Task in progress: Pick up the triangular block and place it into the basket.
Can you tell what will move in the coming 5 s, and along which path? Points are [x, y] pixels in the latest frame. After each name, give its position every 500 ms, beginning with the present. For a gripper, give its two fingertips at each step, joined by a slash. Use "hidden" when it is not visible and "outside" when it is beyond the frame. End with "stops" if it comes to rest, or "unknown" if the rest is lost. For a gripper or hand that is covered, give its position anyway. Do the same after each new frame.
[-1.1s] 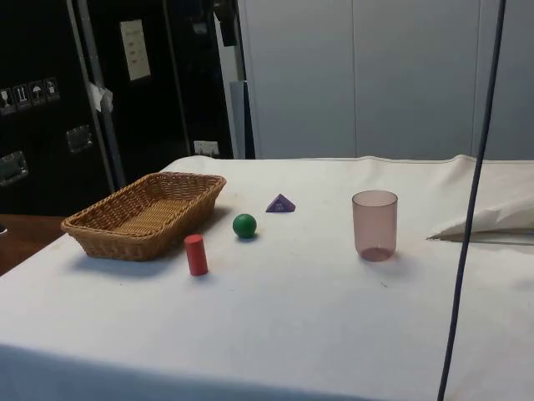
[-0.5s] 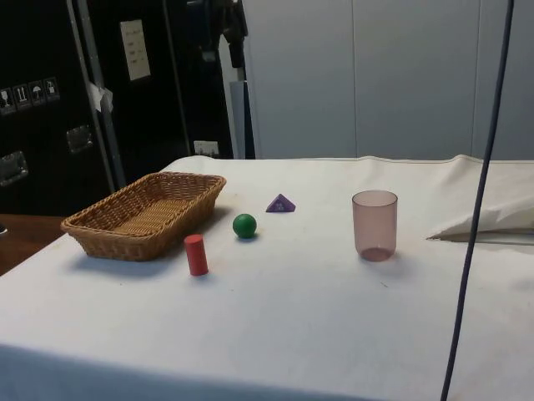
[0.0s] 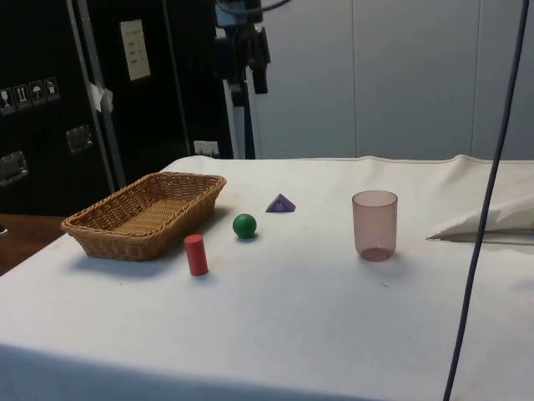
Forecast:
purple triangular block: [280, 205] [280, 205] [280, 205] [280, 205] [280, 205] [280, 205] [281, 204] [282, 203] [283, 202] [274, 183] [261, 159]
black robot gripper: [239, 106]/[261, 93] [248, 129]/[267, 114] [257, 151]/[274, 135] [265, 171]/[279, 153] [269, 178]/[281, 160] [271, 189]/[283, 171] [273, 197]/[283, 182] [277, 201]/[284, 190] [280, 206]/[284, 198] [272, 187]/[276, 181] [258, 163]/[263, 158]

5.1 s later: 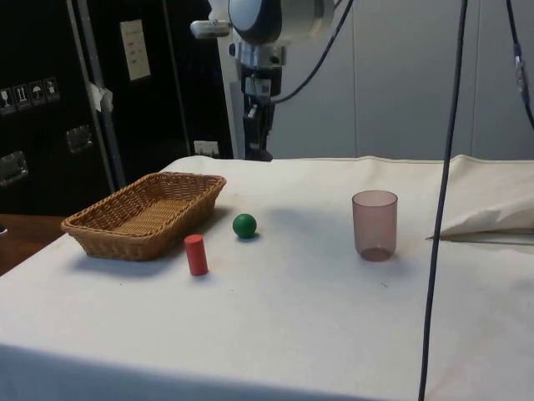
purple triangular block: [259, 155] [233, 137] [205, 138] [182, 154] [166, 174] [157, 198] [160, 208] [162, 205] [164, 206] [164, 211] [164, 211]
black robot gripper: [255, 158]/[260, 153] [230, 140]/[235, 135] [201, 140]/[206, 135] [179, 157]/[185, 152] [162, 177]/[169, 172] [153, 202]/[160, 195] [153, 215]/[163, 207] [147, 214]/[165, 202] [142, 211]/[166, 195] [142, 196]/[166, 181] [141, 178]/[165, 165]

